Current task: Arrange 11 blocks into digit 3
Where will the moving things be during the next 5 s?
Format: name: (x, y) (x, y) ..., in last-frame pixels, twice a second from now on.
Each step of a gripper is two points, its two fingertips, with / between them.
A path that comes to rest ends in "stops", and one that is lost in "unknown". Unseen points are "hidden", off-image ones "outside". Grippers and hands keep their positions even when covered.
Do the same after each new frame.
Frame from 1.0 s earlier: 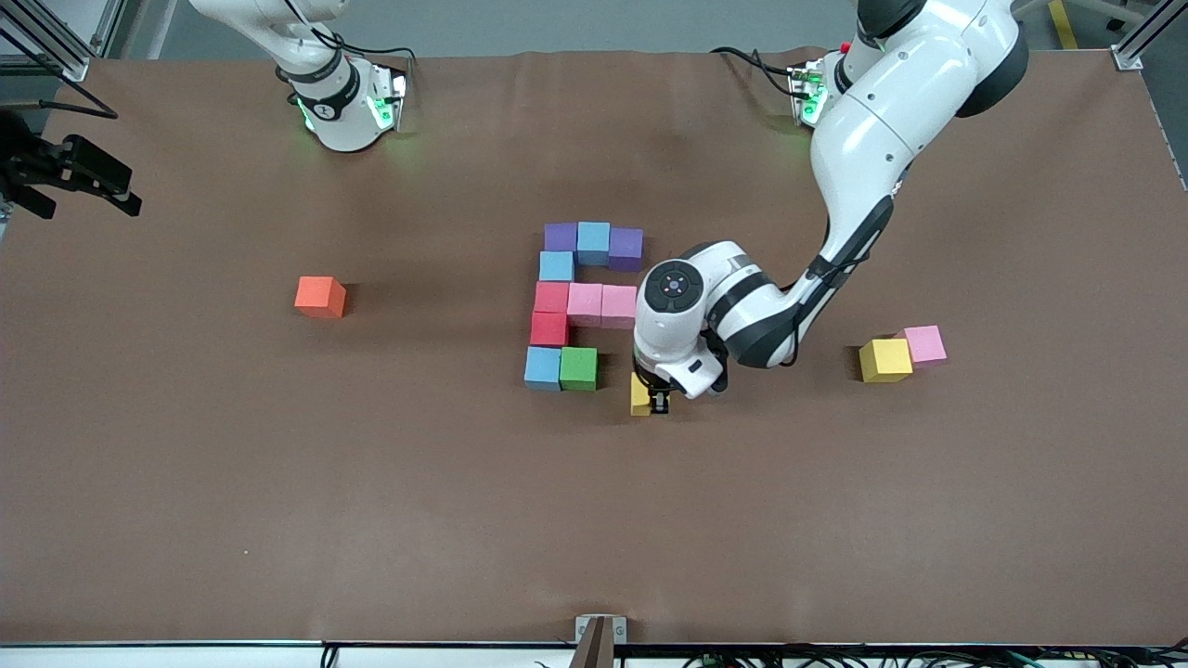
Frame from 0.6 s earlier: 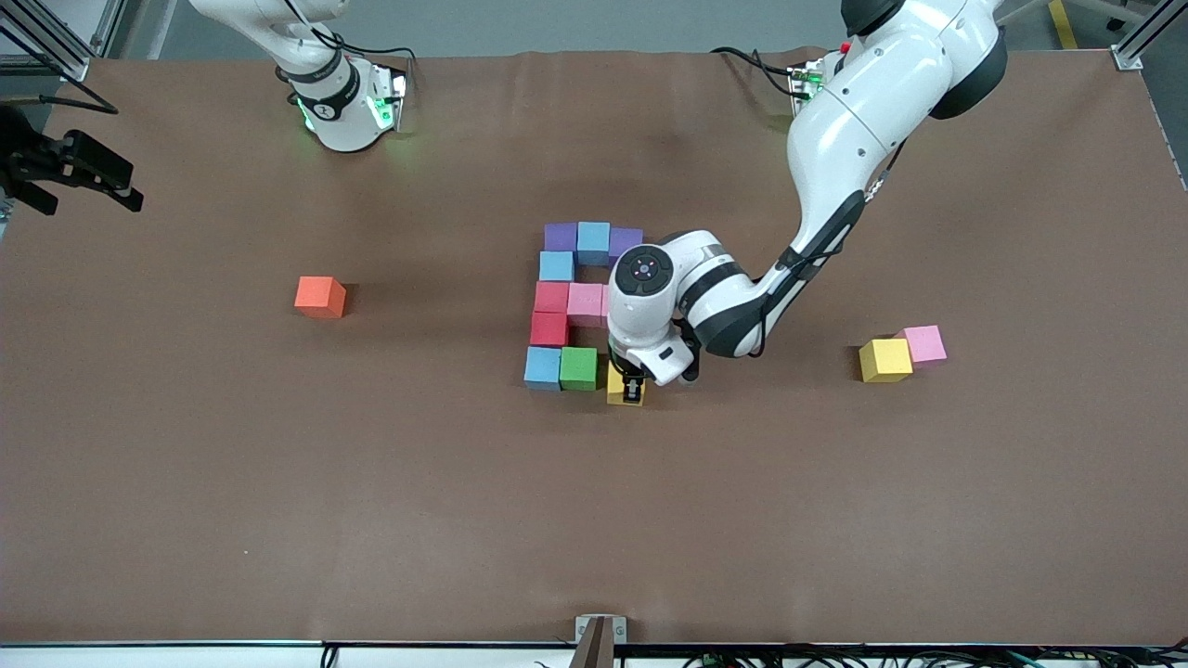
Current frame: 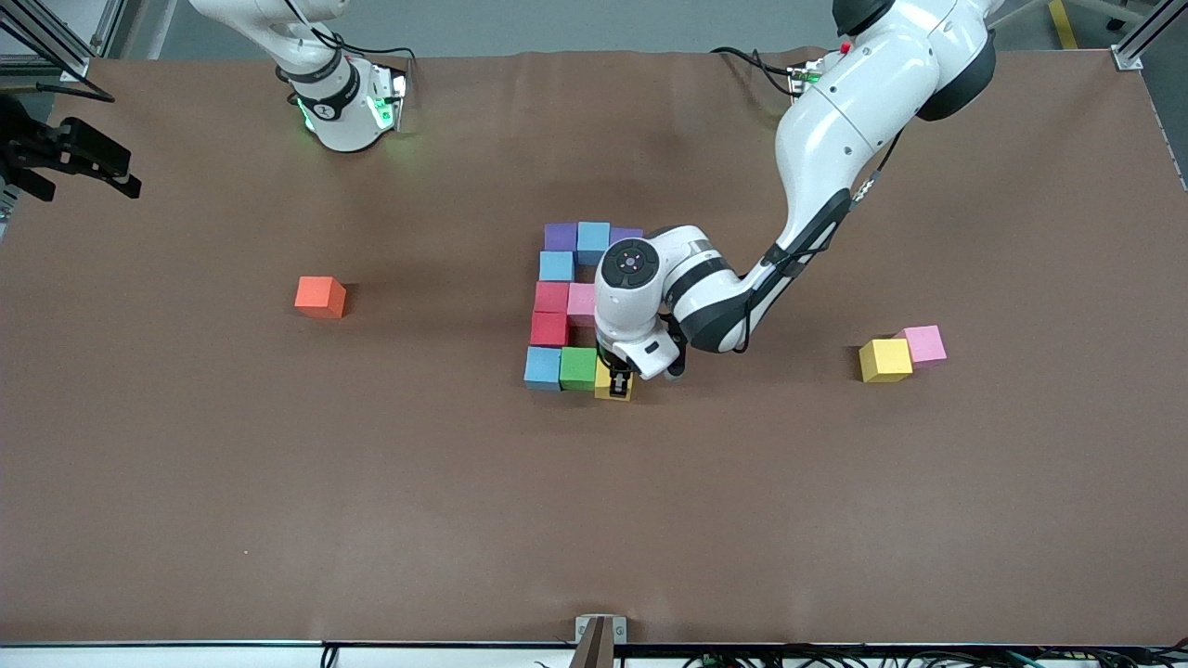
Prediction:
robot's left gripper: (618, 389)/(621, 364) (614, 392)/(618, 349) (619, 387)/(622, 340) (683, 381)/(706, 333) (775, 382)/(824, 354) (849, 393)/(904, 373) (904, 395)/(961, 377) (954, 364)/(1015, 350) (1009, 325)/(1074, 310) (1069, 290)/(1142, 277) (1067, 263)/(1147, 256)

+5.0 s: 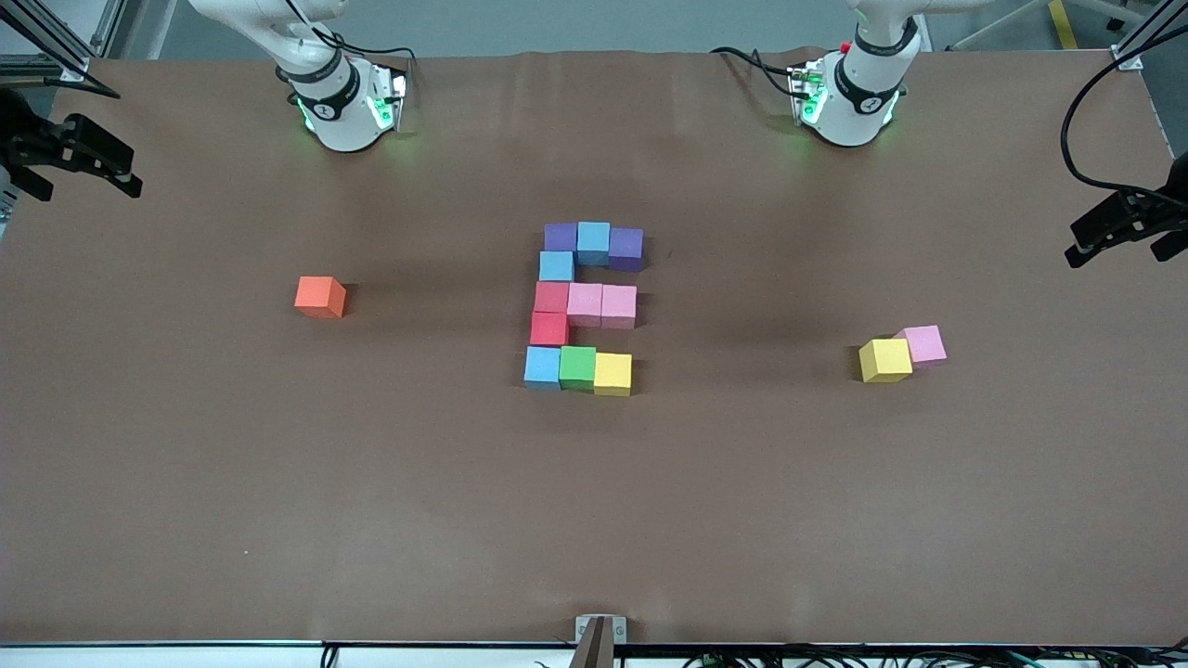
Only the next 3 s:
robot's left gripper: (1070, 264)/(1149, 257) (1073, 232)/(1157, 227) (1064, 238)/(1146, 234) (1063, 241)/(1146, 237) (1065, 240)/(1148, 237) (1046, 241)/(1127, 237) (1041, 242)/(1121, 236)

